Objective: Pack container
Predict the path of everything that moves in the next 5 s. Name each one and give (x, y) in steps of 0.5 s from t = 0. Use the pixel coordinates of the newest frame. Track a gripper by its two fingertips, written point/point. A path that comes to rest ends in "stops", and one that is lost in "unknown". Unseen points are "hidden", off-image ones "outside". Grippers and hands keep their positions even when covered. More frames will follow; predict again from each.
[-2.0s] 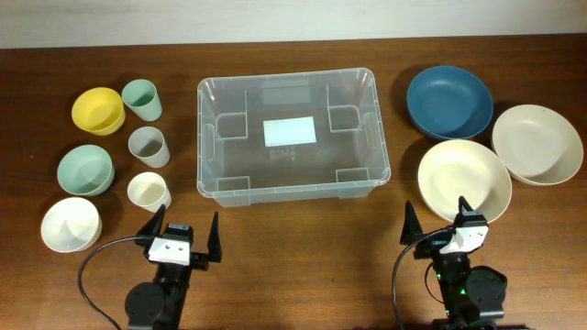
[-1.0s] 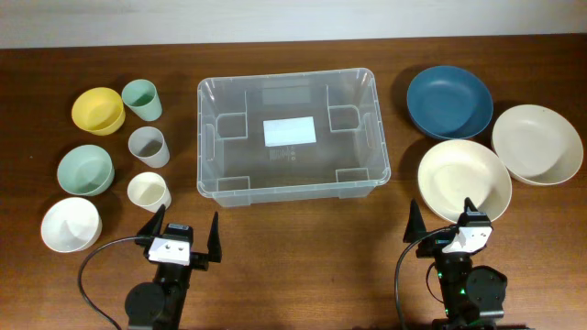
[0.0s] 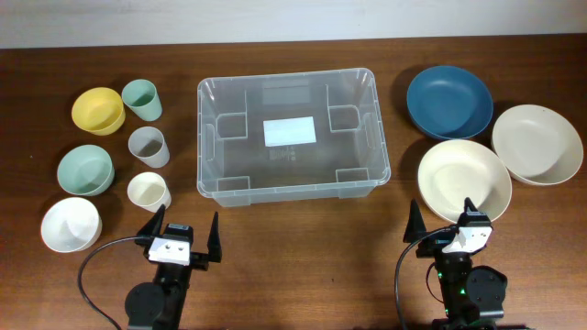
robot's right gripper: (414, 200)/(463, 200) (414, 201)/(462, 200) (402, 204)/(449, 196) (419, 193)/(473, 181) (395, 166)/(437, 162) (439, 133)/(477, 156) (476, 141)/(502, 183) (491, 179)/(510, 225) (499, 187)/(517, 230) (491, 191)/(512, 232) (488, 201)/(504, 229)

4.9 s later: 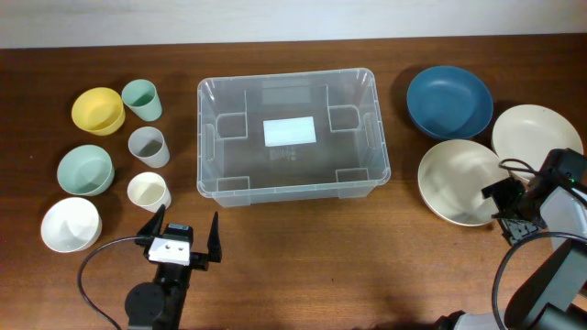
large cream bowl: (464, 182) (464, 182) (465, 183) (458, 183) (452, 179) (475, 153) (379, 112) (305, 114) (259, 127) (259, 137) (262, 141)
robot's right gripper: (488, 199)/(504, 231) (483, 209)/(498, 235) (489, 221)/(491, 224) (482, 228)/(482, 228) (470, 217)/(470, 217) (497, 200)/(497, 200) (430, 130)/(430, 130) (306, 134)/(306, 134) (301, 140)/(301, 140) (300, 149)/(300, 149) (293, 149)/(304, 155)

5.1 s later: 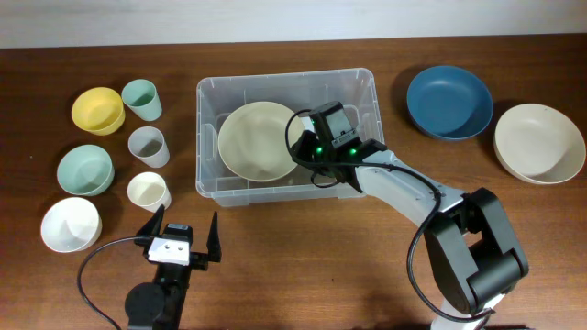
large beige bowl: (539, 144) (539, 144) (539, 144) (539, 144) (539, 144) (539, 144) (539, 144) (549, 147) (546, 126) (519, 53) (271, 103)
robot's right gripper: (292, 149)/(303, 155) (288, 135)/(300, 139) (412, 89)/(450, 118) (546, 130)/(561, 174) (541, 155)/(554, 195) (535, 158)/(549, 197) (547, 181)/(551, 192) (557, 188)/(557, 188) (556, 165)/(556, 165) (535, 88)/(535, 89) (323, 108)/(323, 108)

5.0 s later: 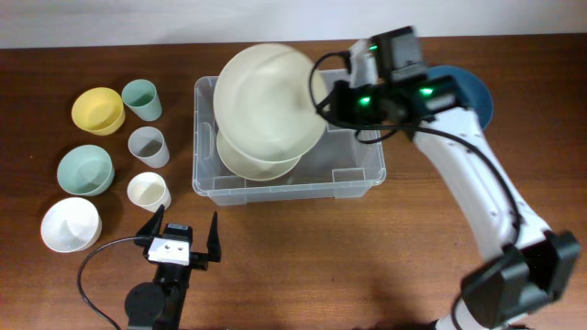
large beige bowl: (271, 103) (264, 118) (261, 131) (260, 139) stops
large blue bowl: (449, 103) (449, 103) (449, 103) (449, 103) (449, 103) (449, 103) (447, 104) (435, 108) (392, 105) (327, 98) (276, 112)
robot's right gripper: (323, 108)/(323, 108) (303, 129)/(303, 129) (296, 131)/(303, 133) (299, 101)/(328, 106) (479, 79)/(514, 111) (455, 111)/(486, 138) (454, 129)/(473, 145) (460, 141)/(460, 141) (470, 104)/(470, 104) (409, 74)/(409, 74) (311, 121)/(311, 121)

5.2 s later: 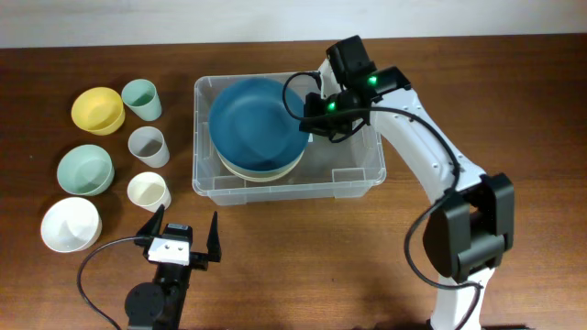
large blue bowl: (259, 124) (260, 138) stops
robot's left gripper: (163, 206)/(214, 213) (163, 206)/(214, 213) (163, 206)/(214, 213) (163, 206)/(214, 213) (163, 206)/(214, 213) (163, 203)/(214, 211) (151, 158)/(211, 184) (77, 153)/(143, 146) (25, 251)/(41, 196) (56, 258)/(71, 213) (66, 270)/(79, 229)
robot's right gripper: (301, 129)/(301, 129) (292, 134)/(306, 137) (286, 126)/(315, 131) (448, 55)/(501, 76) (507, 125)/(550, 154) (501, 135)/(543, 163) stops

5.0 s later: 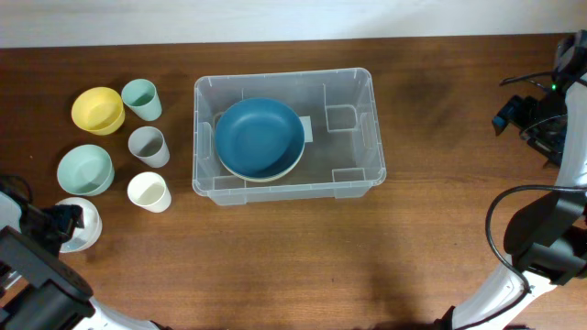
small white bowl: (72, 225) (72, 224) (74, 222) (143, 169) (212, 117) (282, 64) (301, 92) (320, 119) (331, 136) stops
robot's left gripper: (66, 270)/(79, 229) (71, 262)/(78, 238) (74, 253)/(75, 247) (66, 262)/(66, 262) (22, 210)/(23, 210) (267, 74)/(267, 74) (305, 98)/(307, 98) (308, 126)/(311, 125) (303, 127)/(315, 127) (211, 86)/(255, 77) (21, 176)/(51, 127)

